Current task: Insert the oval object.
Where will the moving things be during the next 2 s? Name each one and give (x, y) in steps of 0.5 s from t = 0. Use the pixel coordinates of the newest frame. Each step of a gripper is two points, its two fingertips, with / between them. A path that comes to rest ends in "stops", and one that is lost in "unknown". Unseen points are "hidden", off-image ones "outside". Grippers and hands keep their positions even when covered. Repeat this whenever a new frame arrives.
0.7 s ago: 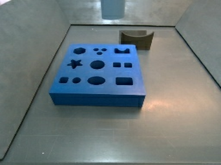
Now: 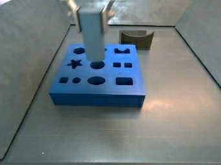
gray-blue oval peg: (93, 34) (94, 52) (94, 61) (93, 69) (93, 74)
robot gripper: (80, 32)/(105, 33) (82, 52)/(105, 52) (83, 61)/(104, 62) (83, 69)/(104, 72) (84, 75)/(103, 78)

